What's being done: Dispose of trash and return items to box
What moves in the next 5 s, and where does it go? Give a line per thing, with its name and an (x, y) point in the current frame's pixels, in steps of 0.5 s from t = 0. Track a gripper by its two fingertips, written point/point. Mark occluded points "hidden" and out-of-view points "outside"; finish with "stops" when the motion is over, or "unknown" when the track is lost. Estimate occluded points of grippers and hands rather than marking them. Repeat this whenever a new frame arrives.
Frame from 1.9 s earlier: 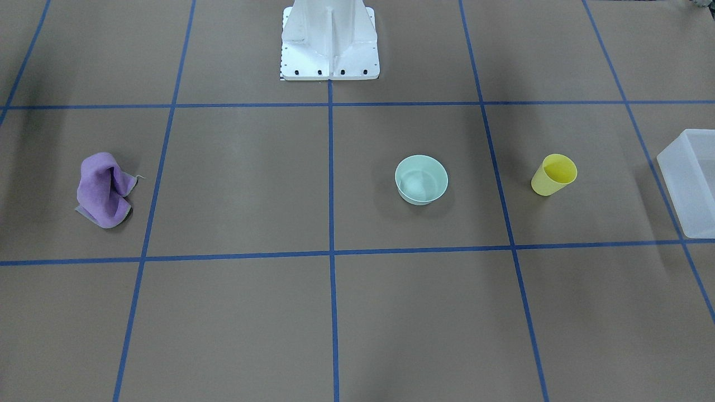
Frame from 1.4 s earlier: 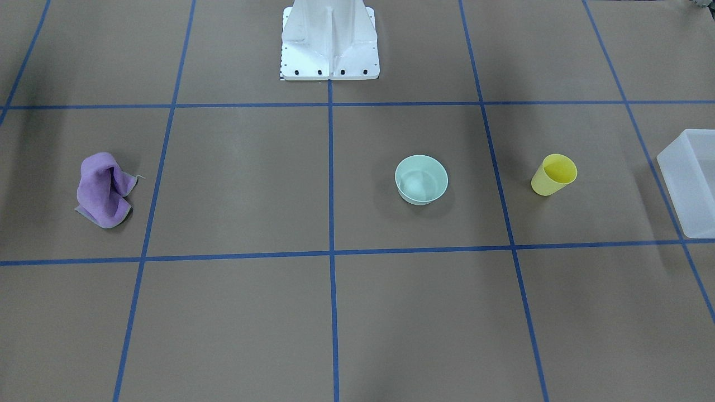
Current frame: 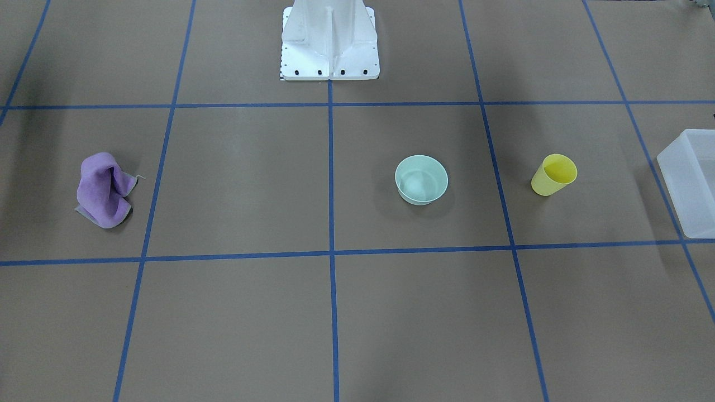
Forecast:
yellow cup: (553, 175) (553, 175) (553, 175) (553, 175) (553, 175) (553, 176) (592, 167) (619, 160) hidden hidden hidden
robot's left gripper: outside (685, 144)/(644, 142) (621, 162)/(582, 163) (604, 170)/(567, 171) (591, 173)/(557, 174) (574, 178)/(565, 178) (572, 165)/(571, 165) (675, 162)/(674, 162) outside outside outside
robot's right gripper: outside outside outside outside outside outside outside outside outside (13, 167)/outside (18, 167)/outside

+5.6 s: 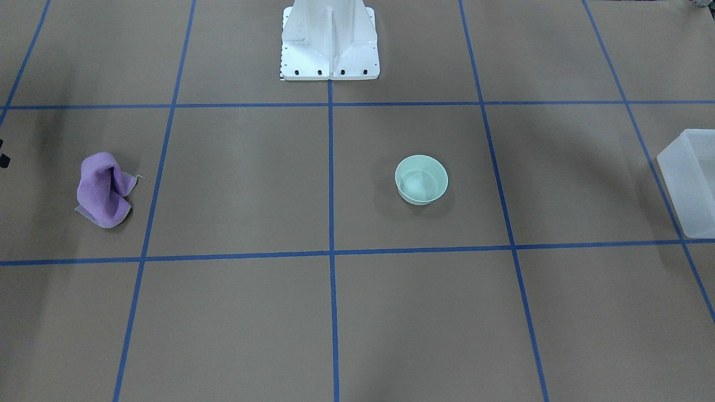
robot's left gripper: outside outside outside outside outside outside/(697, 151) (631, 145)/(598, 153) (562, 150)/(531, 161) (496, 148)/(465, 159) (464, 159)/(434, 169) (453, 167)/(427, 177)
robot's right gripper: (18, 167)/outside (18, 167)/outside (18, 167)/outside (18, 166)/outside (33, 166)/outside (83, 169)/(46, 171) (123, 174)/(88, 174) (118, 177)/(97, 176) (87, 175)/(86, 175) outside outside

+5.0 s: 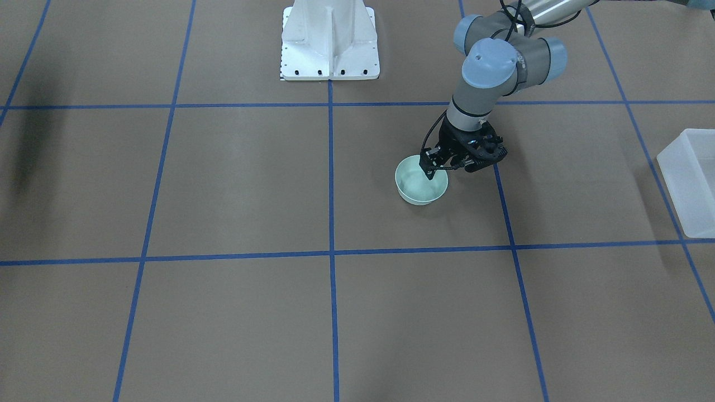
mint green bowl: (421, 180) (419, 178) (416, 175) (472, 172) (587, 166) hidden hidden hidden hidden hidden (714, 182)
robot's left gripper: (453, 167)/(427, 177) (440, 173)/(434, 176) (432, 169)/(431, 169) (456, 168)/(455, 169) (589, 167)/(588, 168) outside outside outside outside outside outside

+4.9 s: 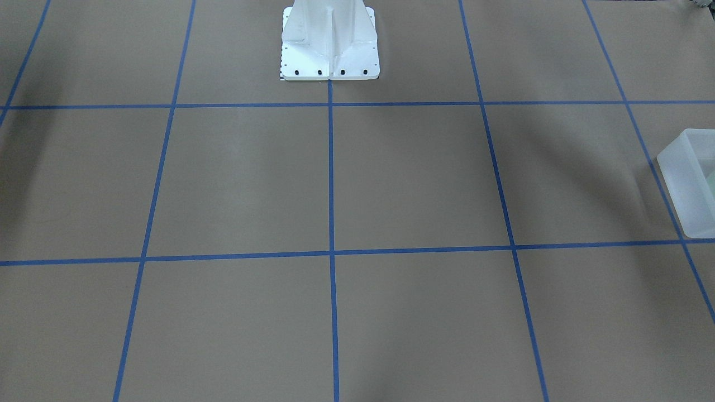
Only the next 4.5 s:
robot's left gripper: outside outside outside/(693, 148) outside/(701, 136) outside outside outside stops

